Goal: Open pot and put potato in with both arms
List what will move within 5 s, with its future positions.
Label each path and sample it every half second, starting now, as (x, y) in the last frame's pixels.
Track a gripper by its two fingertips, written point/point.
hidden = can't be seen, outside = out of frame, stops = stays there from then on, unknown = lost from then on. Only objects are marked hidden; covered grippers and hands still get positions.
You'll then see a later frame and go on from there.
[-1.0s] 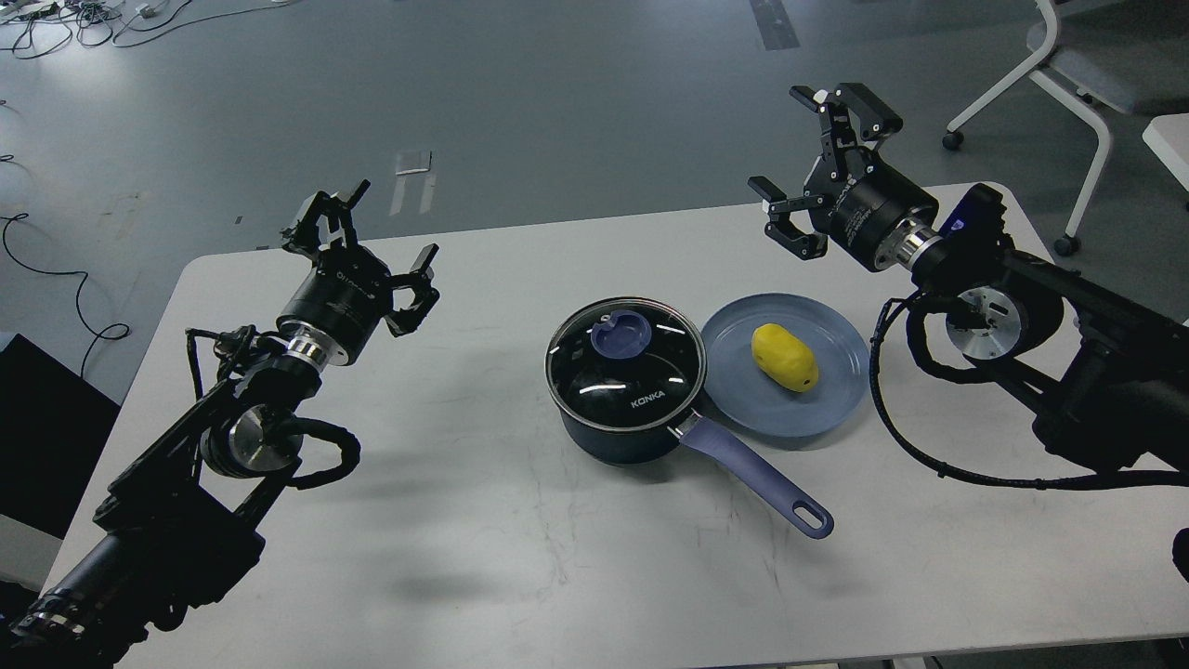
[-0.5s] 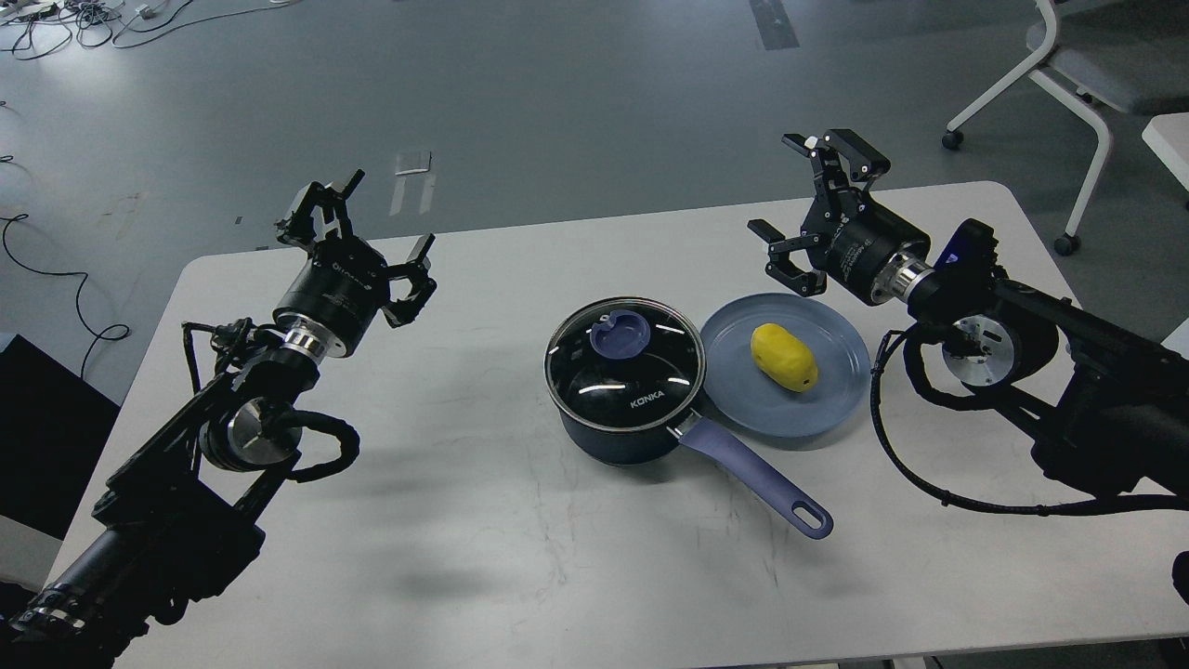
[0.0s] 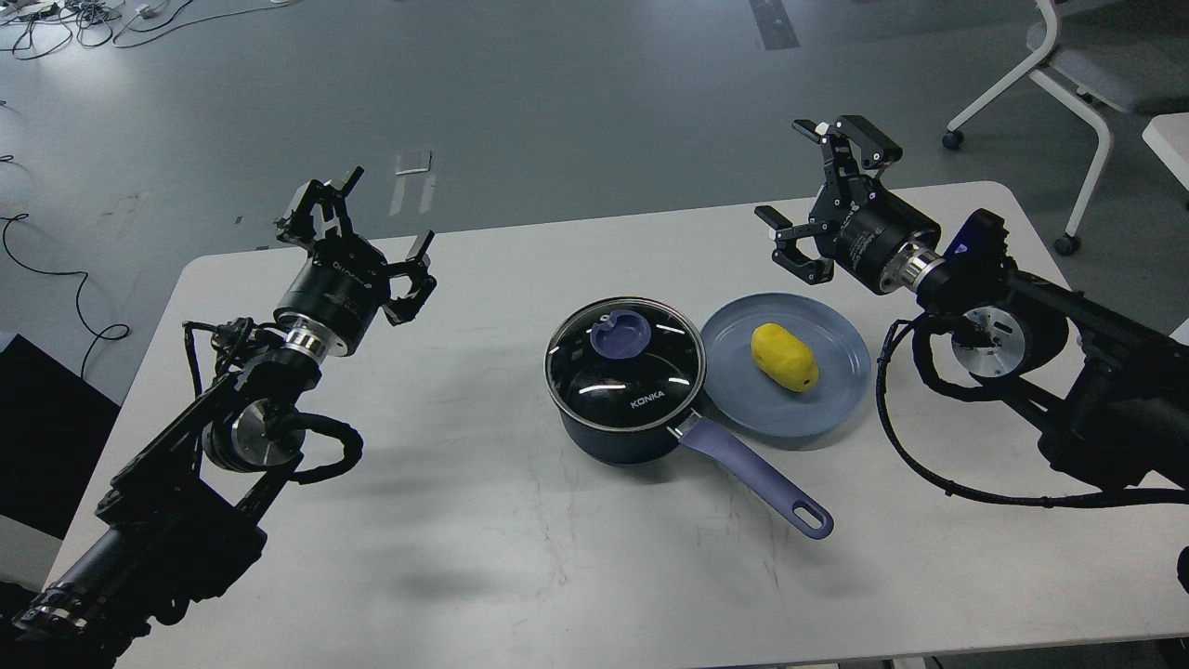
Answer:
robot's left gripper: (350, 168)/(419, 223) (371, 165)/(434, 224) (392, 150)/(447, 212) (427, 66)/(418, 113) (627, 275)/(573, 218) (658, 326)/(617, 254) (672, 352)/(630, 286) (671, 353)/(628, 290) (666, 358)/(623, 298) (664, 369)/(621, 311) (660, 352)/(635, 319)
robot's right gripper: (803, 118)/(764, 198) (798, 98)/(761, 180) (812, 93)/(774, 175) (862, 106)/(823, 184) (889, 120)/(850, 197) (895, 131)/(858, 207) (899, 139)/(863, 213) (905, 143)/(868, 217) (910, 145)/(874, 219) (919, 151)/(883, 224) (922, 153)/(886, 227)

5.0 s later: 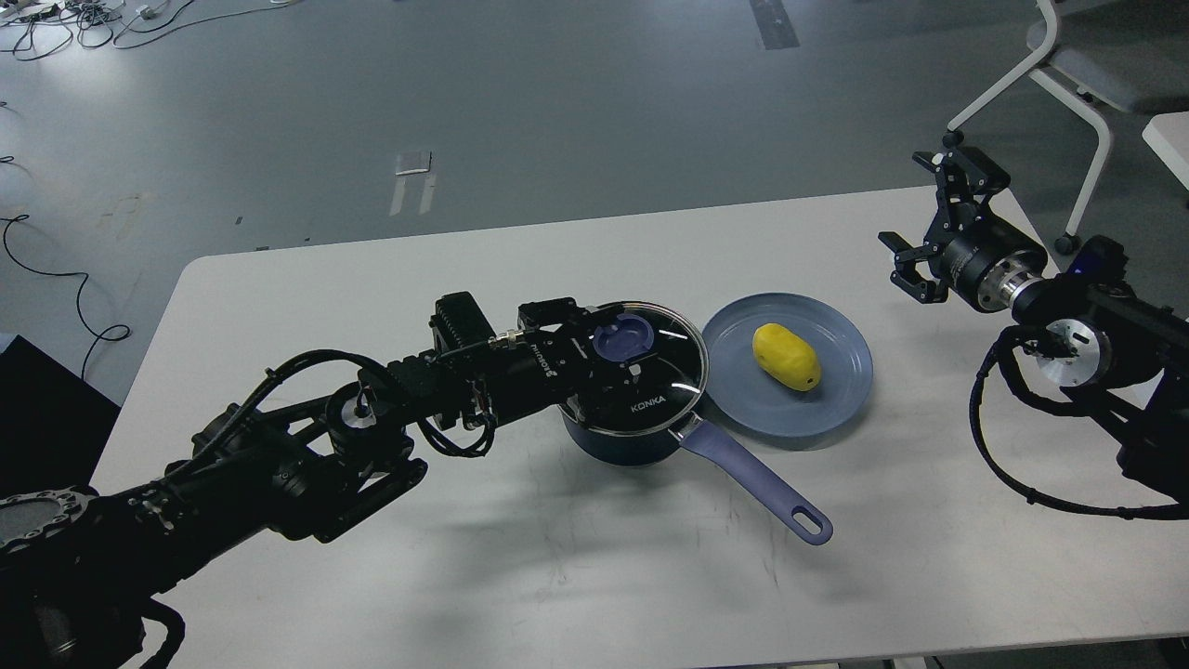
glass lid with blue knob: (628, 366) (623, 351) (566, 300) (424, 385) (416, 417) (403, 420) stops
yellow potato: (784, 357) (784, 357) (784, 357) (784, 357) (784, 357) (784, 357) (784, 357) (781, 347) (775, 327) (719, 285) (651, 321)
robot's left gripper: (660, 352)/(635, 319) (654, 337)/(631, 306) (562, 259)/(537, 229) (441, 362)/(414, 339) (434, 394)/(404, 375) (427, 398)/(372, 374) (394, 230)/(342, 239) (307, 90)/(316, 156) (297, 98)/(306, 163) stops
robot's right gripper: (923, 154)/(887, 227) (932, 156)/(896, 229) (928, 152)/(893, 225) (924, 158)/(889, 230) (911, 167)/(881, 240) (911, 168)/(881, 240) (803, 180)/(823, 235) (769, 346)/(816, 328) (754, 365)/(769, 356) (710, 289)/(720, 281) (616, 360)/(657, 316)

